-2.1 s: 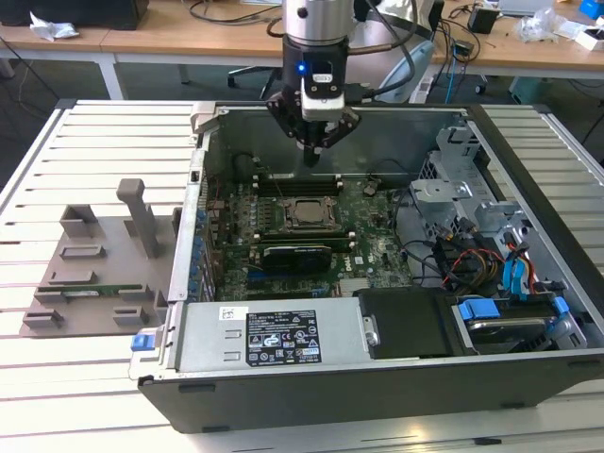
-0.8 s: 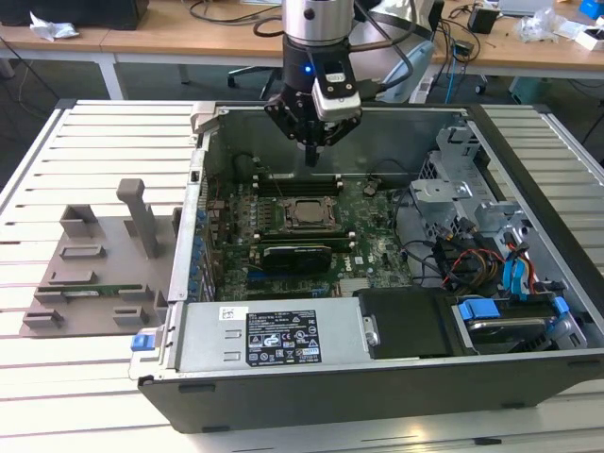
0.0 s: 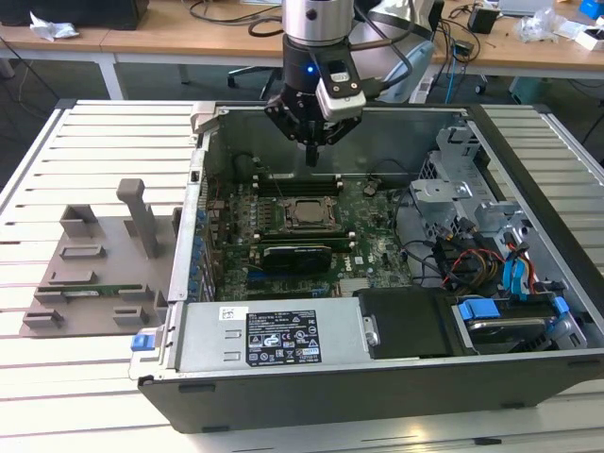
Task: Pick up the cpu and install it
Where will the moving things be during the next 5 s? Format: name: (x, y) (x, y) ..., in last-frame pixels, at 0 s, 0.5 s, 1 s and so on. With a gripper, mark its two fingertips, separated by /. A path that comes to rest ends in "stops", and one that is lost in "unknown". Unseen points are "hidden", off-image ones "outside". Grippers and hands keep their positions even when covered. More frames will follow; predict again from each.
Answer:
gripper: (311, 165)/(311, 165) (311, 165)/(311, 165) (312, 165)/(311, 165) (312, 165)/(311, 165) (312, 164)/(311, 164) (312, 164)/(311, 164) (312, 164)/(311, 164) (307, 164)/(306, 164) (303, 164)/(302, 164) (299, 165)/(298, 165) (295, 165)/(295, 165)

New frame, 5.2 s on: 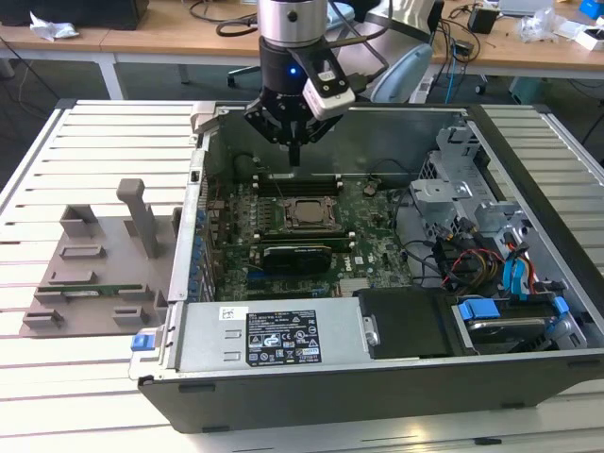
gripper: (294, 165)/(294, 165) (291, 165)/(291, 165) (286, 166)/(286, 166) (279, 170)/(279, 170) (273, 170)/(273, 170) (269, 169)/(268, 169) (262, 170)/(262, 170) (266, 172)/(265, 172) (271, 172)/(271, 172) (276, 172)/(275, 172) (281, 172)/(281, 172)

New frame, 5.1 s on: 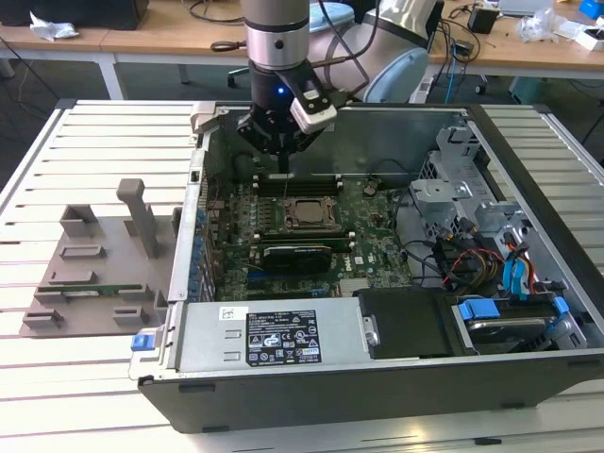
metal CPU socket lever: (287, 182) (291, 184) (296, 186) (300, 187) stops
gripper: (283, 172)/(282, 172) (288, 172)/(288, 172) (295, 172)/(295, 172) (298, 172)/(298, 172) (299, 172)/(298, 172) (300, 172)/(299, 172) (302, 172)/(302, 172) (303, 173)/(303, 173) stops

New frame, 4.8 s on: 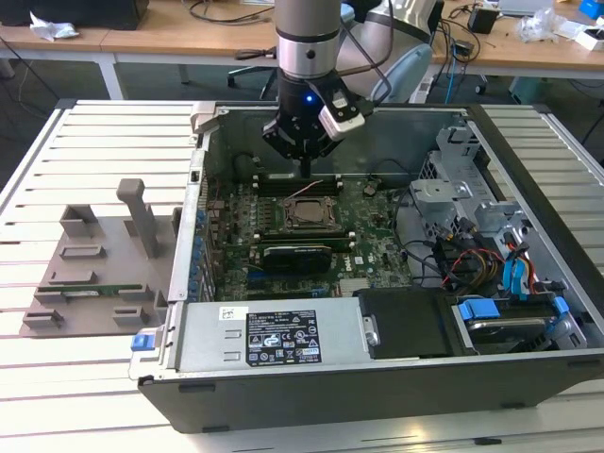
gripper: (304, 176)/(304, 176) (304, 178)/(304, 178) (303, 182)/(302, 182) (296, 187)/(296, 187) (296, 189)/(295, 189) (296, 190)/(296, 190) (304, 193)/(304, 193) (308, 195)/(307, 195) (310, 196)/(310, 196) stops

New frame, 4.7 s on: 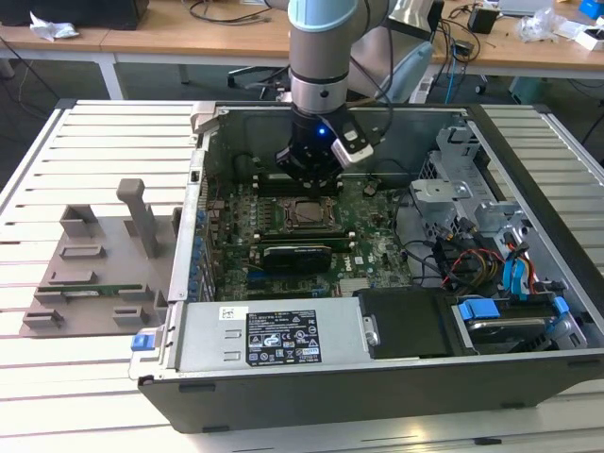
gripper: (313, 197)/(313, 197) (315, 198)/(315, 198) (316, 195)/(316, 195) (317, 192)/(316, 192) (317, 192)/(317, 192) (317, 192)/(317, 192) (318, 190)/(317, 190) (318, 186)/(318, 186) (318, 184)/(318, 184) (319, 181)/(319, 181) (320, 178)/(319, 178)

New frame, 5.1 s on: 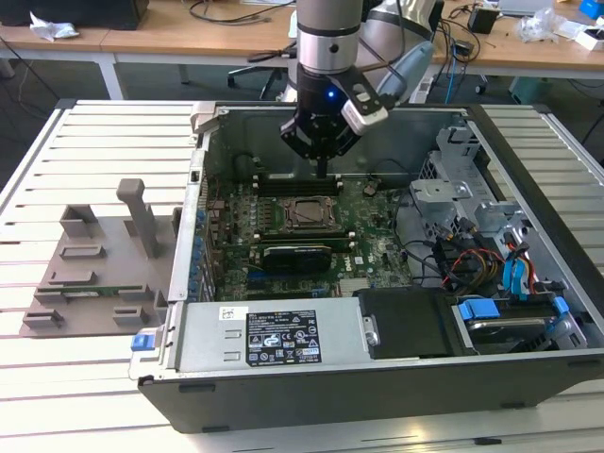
gripper: (320, 177)/(319, 177) (320, 175)/(320, 175) (321, 173)/(320, 173) (321, 170)/(321, 170) (322, 167)/(321, 167) (323, 163)/(322, 163) (323, 159)/(323, 159) (324, 155)/(323, 155) (325, 150)/(324, 150) stops

